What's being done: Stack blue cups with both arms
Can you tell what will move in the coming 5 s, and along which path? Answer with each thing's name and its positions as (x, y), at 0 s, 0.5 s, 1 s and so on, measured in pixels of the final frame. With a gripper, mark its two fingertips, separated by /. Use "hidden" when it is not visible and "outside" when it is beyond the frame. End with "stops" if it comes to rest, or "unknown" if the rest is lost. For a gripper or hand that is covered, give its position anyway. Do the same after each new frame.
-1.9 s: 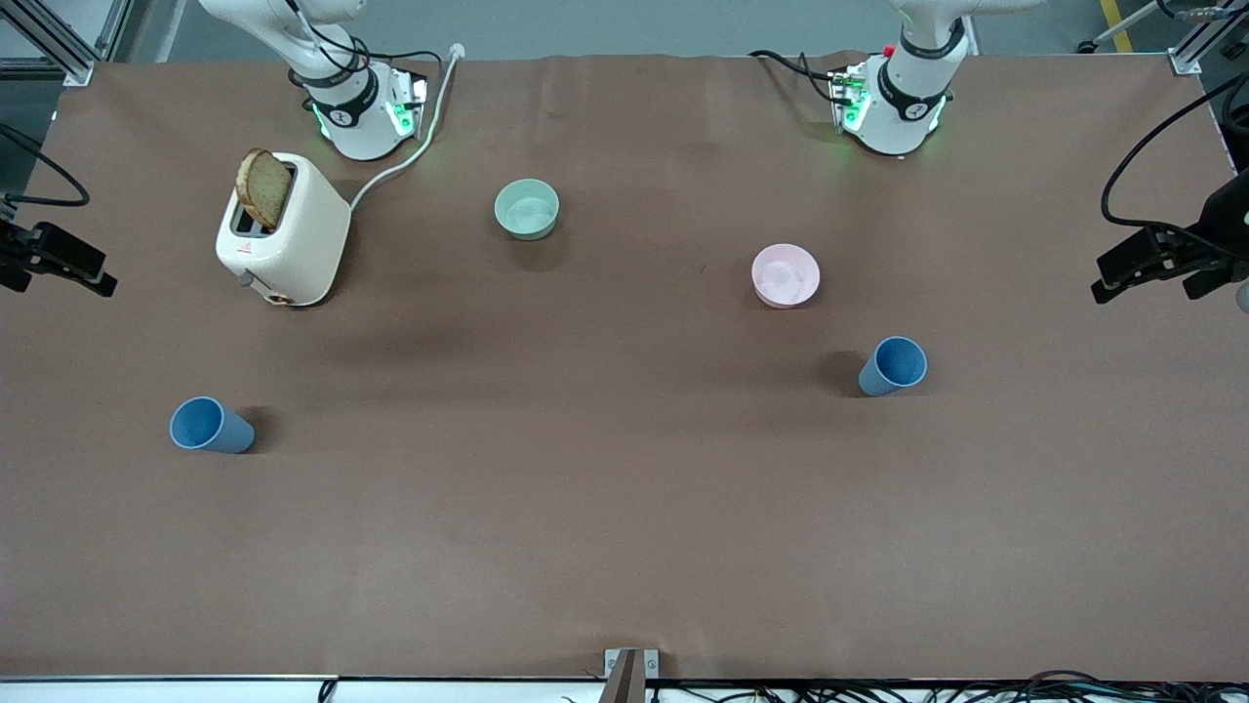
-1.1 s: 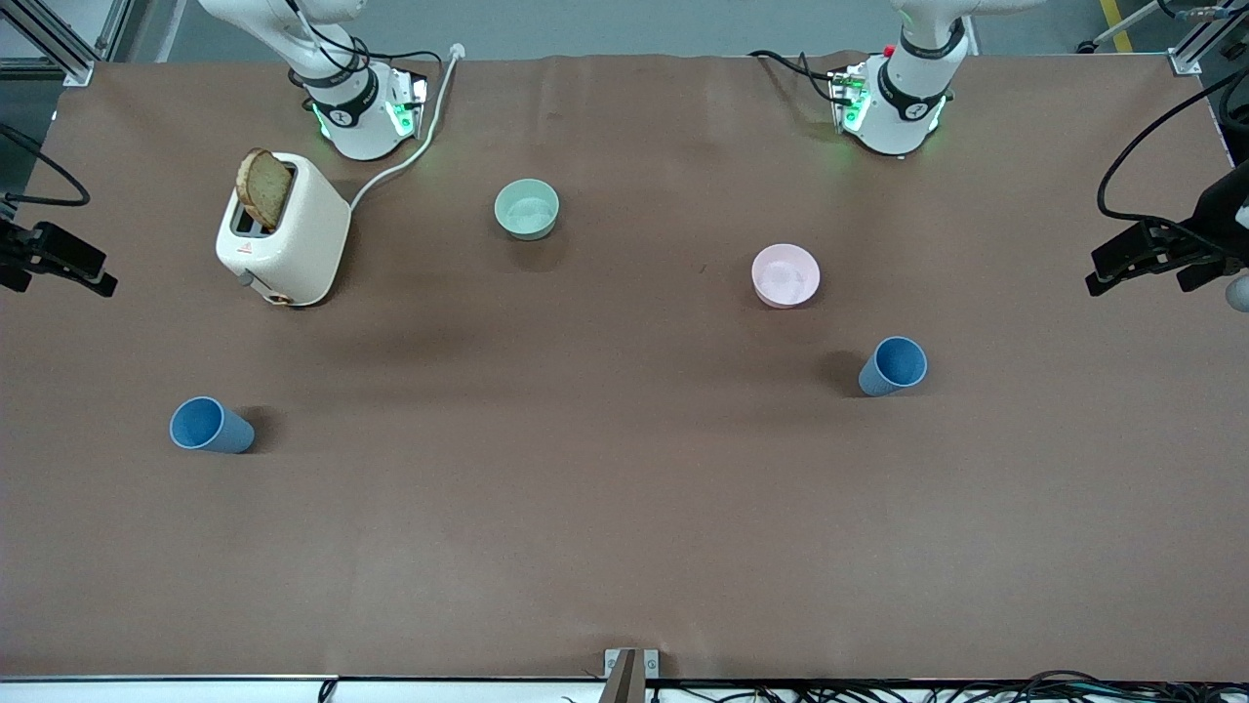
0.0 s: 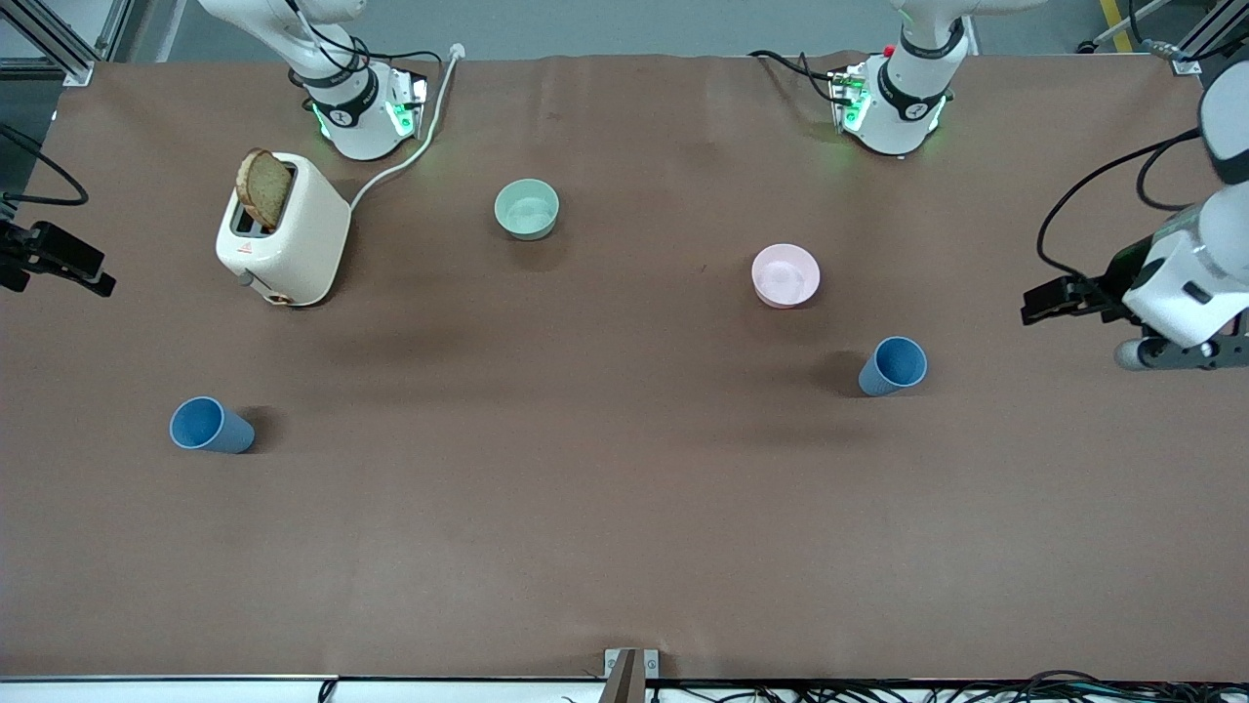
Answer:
blue cup: (211, 426) (211, 426) (211, 426) (211, 426) (211, 426) (211, 426) (211, 426) (211, 426) (213, 430) (199, 419) (184, 402)
robot's left gripper: (1027, 318)/(1100, 315) (965, 349)/(1030, 349) (967, 354)/(1030, 353) (961, 354)/(1024, 352) (928, 365)/(986, 365) (904, 365)/(958, 366) (896, 363)/(946, 364) (901, 364)/(923, 365) (913, 370)/(916, 370) (870, 363)/(874, 364) (703, 358)/(706, 360)
robot's right gripper: (28, 285)/(108, 289) (25, 286)/(104, 292) (37, 329)/(113, 336) (67, 399)/(136, 404) (86, 417)/(150, 420) (101, 415)/(160, 417) (143, 420)/(187, 423) (175, 426)/(191, 427) (183, 428)/(186, 428) (164, 435)/(166, 436) (150, 400)/(153, 400)

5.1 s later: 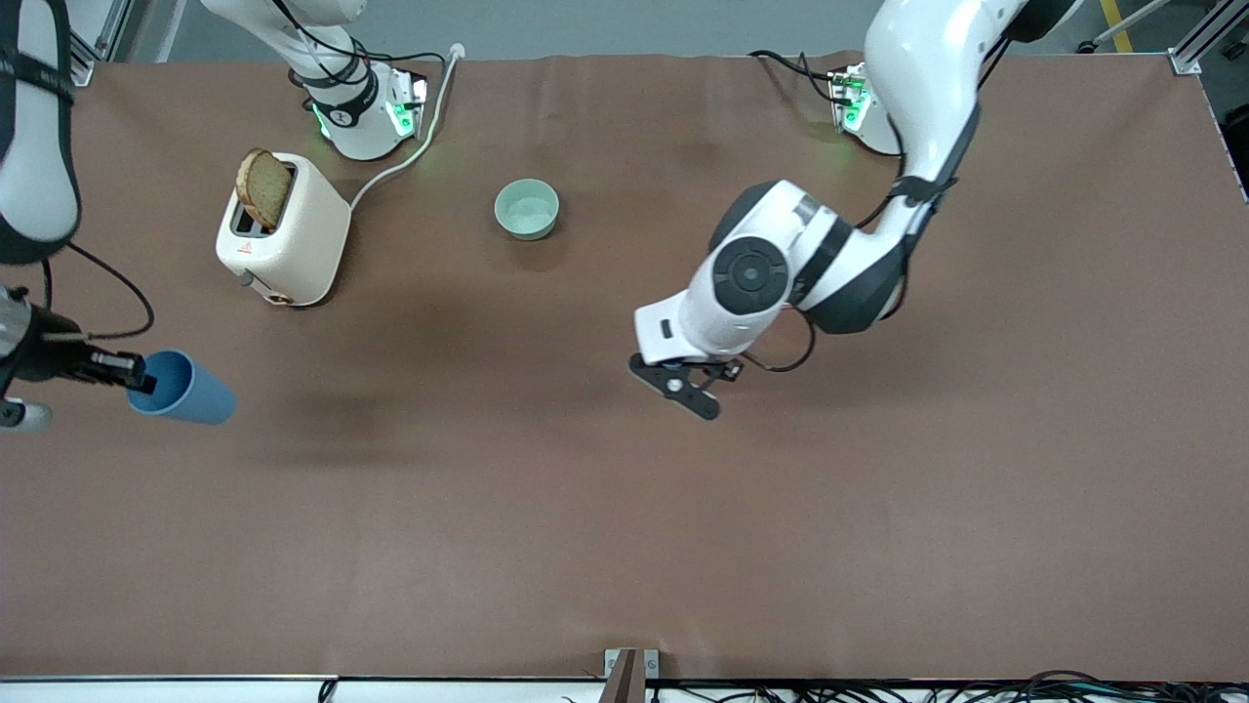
blue cup: (181, 387) (171, 320) (176, 311) (209, 322) (243, 334) (359, 355) (511, 343) (591, 333) (599, 336) stops
robot's left gripper: (682, 360)/(685, 362) (632, 361)/(634, 363) (611, 353)/(627, 365) (713, 378)/(774, 403) (931, 422)/(1009, 426) (1086, 403)/(1168, 395) (1111, 320)/(1197, 310) (1100, 299)/(1185, 291) (1089, 297)/(1171, 289) stops
robot's right gripper: (146, 384)/(149, 384) (134, 308)/(137, 308) (130, 304)/(133, 305) (130, 304)/(134, 305) (182, 321)/(186, 321) (327, 352)/(330, 353) (483, 339)/(486, 340) (562, 326)/(565, 326) (566, 331)/(569, 331) (575, 330)/(578, 330) (557, 330)/(589, 333)

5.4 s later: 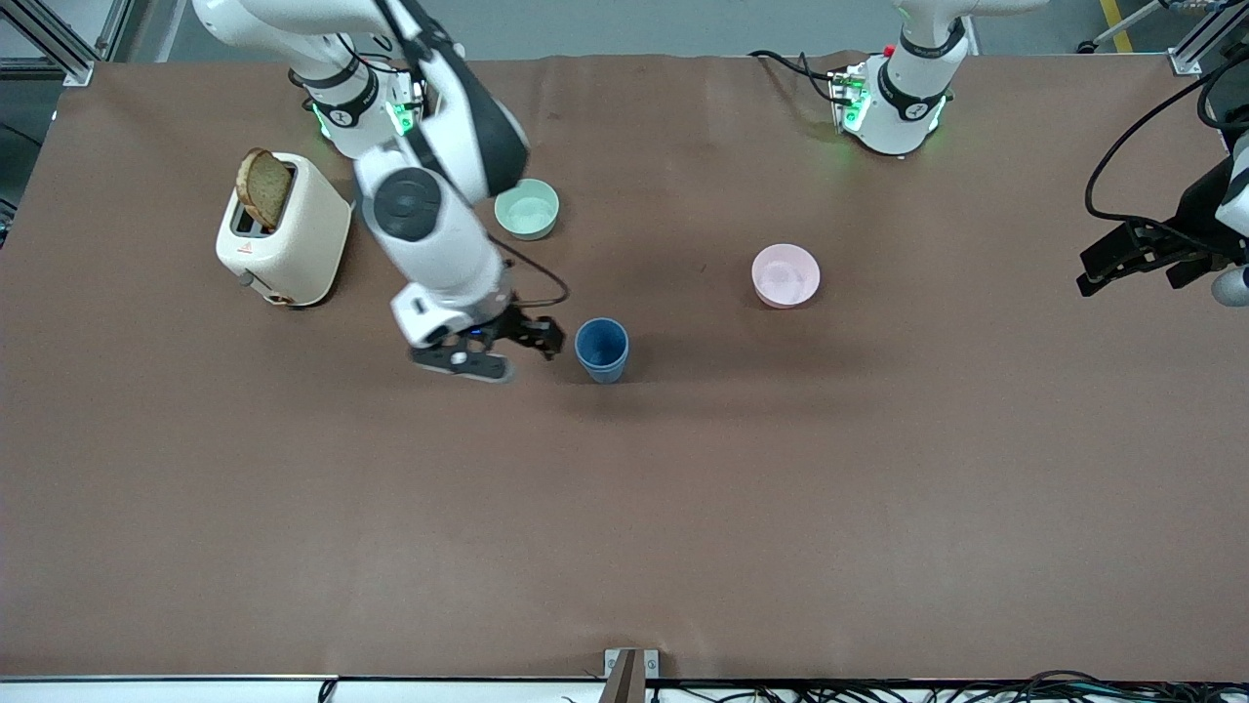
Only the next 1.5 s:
robot's right gripper: (491, 343)/(547, 353) (247, 352)/(309, 367) (104, 324)/(170, 339) (45, 251)/(117, 264)

